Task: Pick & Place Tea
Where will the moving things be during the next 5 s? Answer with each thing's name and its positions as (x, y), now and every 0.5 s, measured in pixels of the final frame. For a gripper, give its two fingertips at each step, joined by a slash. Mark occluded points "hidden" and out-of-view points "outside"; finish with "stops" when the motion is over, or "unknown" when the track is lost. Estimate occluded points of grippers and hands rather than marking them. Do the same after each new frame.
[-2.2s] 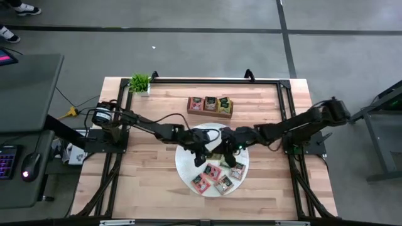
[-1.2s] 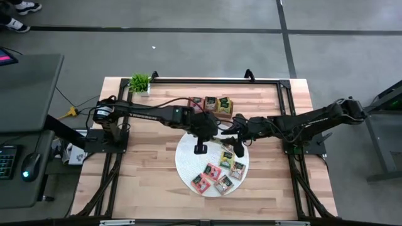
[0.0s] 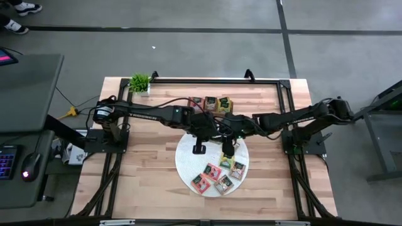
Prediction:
green tea bag: (216, 139) (217, 138) (221, 135) (228, 123) (231, 104) (229, 104) (226, 104) stops
robot's left gripper: (212, 139)/(212, 139) (212, 138)/(212, 138) (204, 127)/(203, 133) (196, 131)/(196, 138) (200, 135)/(201, 141) stops
robot's right gripper: (213, 139)/(213, 136) (214, 139)/(214, 139) (221, 132)/(221, 132) (228, 120)/(228, 120) (233, 101)/(233, 101) (227, 99)/(227, 99) stops

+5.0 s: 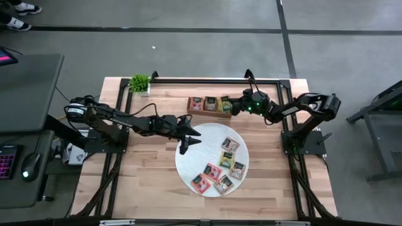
robot's left gripper: (201, 136)/(202, 142) (201, 136)/(202, 142) (201, 136)/(202, 142) (201, 137)/(202, 143) (201, 137)/(201, 143) (208, 145)/(207, 151) (218, 151)/(217, 156) (218, 141)/(218, 146) (217, 139)/(218, 142) (222, 140)/(224, 143) (221, 138)/(223, 141)
robot's right gripper: (228, 99)/(228, 99) (227, 100)/(228, 100) (226, 98)/(228, 96) (223, 101)/(224, 99) (229, 118)/(229, 118) (233, 144)/(233, 144) (236, 150)/(236, 150) (235, 146)/(235, 146) (235, 146)/(235, 146) (236, 144)/(236, 144) (236, 148)/(236, 148)

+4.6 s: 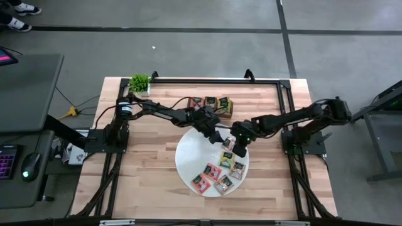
brown tea bag: (230, 145) (230, 145) (229, 145) (228, 145) (223, 146) (220, 148) (219, 148) (219, 148) (219, 143) (216, 120) (211, 107)
round white placemat: (212, 159) (212, 159) (211, 160) (210, 160) (205, 162) (202, 164) stops
red tea bag: (200, 184) (200, 184) (200, 184) (199, 185) (195, 186) (193, 190) (196, 192) stops
red tea bag: (212, 172) (212, 172) (211, 172) (210, 172) (206, 174) (204, 177) stops
green tea bag: (227, 160) (227, 160) (226, 160) (225, 160) (220, 161) (217, 163) stops
brown tea bag: (224, 185) (224, 185) (223, 185) (222, 185) (218, 186) stops
brown tea bag: (237, 170) (237, 170) (237, 170) (236, 170) (232, 171) stops
robot's left gripper: (222, 139)/(224, 142) (221, 138)/(223, 141) (220, 139)/(223, 141) (218, 139)/(221, 142) (217, 141)/(220, 144) (215, 142)/(218, 145) (216, 145)/(216, 145) (216, 144)/(216, 144) (216, 141)/(216, 141) (212, 118)/(212, 118) (209, 95)/(209, 95)
robot's right gripper: (235, 144)/(235, 144) (236, 148)/(236, 148) (235, 149)/(235, 149) (234, 149)/(234, 149) (229, 149)/(229, 149) (226, 150)/(226, 150) (225, 149)/(225, 149) (225, 147)/(225, 147) (235, 135)/(235, 135) (240, 134)/(240, 134) (240, 133)/(240, 133)

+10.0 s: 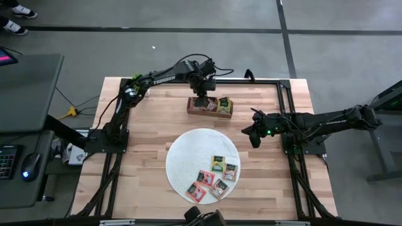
robot's right gripper: (242, 131)/(242, 131) (242, 131)/(242, 131) (242, 131)/(242, 131) (242, 131)/(242, 131) (242, 131)/(242, 131) (242, 131)/(242, 131) (242, 130)/(242, 130) (242, 130)/(242, 130) (242, 129)/(242, 129) (231, 120)/(231, 120) (219, 112)/(220, 110)

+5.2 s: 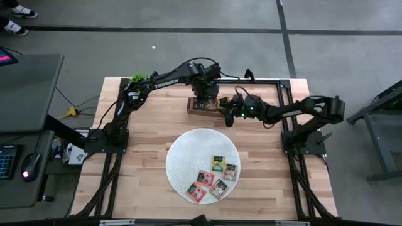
robot's left gripper: (206, 101)/(206, 101) (201, 100)/(201, 100) (204, 101)/(204, 101) (206, 101)/(206, 101) (206, 98)/(206, 98) (201, 86)/(201, 86) (209, 81)/(209, 81) (214, 92)/(214, 92) (207, 97)/(207, 97) (199, 109)/(199, 109) (193, 112)/(193, 112)
robot's right gripper: (216, 109)/(218, 106) (206, 107)/(208, 102) (209, 104)/(211, 99) (208, 103)/(209, 100) (210, 99)/(210, 99) (209, 93)/(209, 93) (216, 96)/(216, 96) (214, 97)/(214, 97) (214, 99)/(214, 99) (210, 97)/(210, 97) (210, 100)/(210, 100)

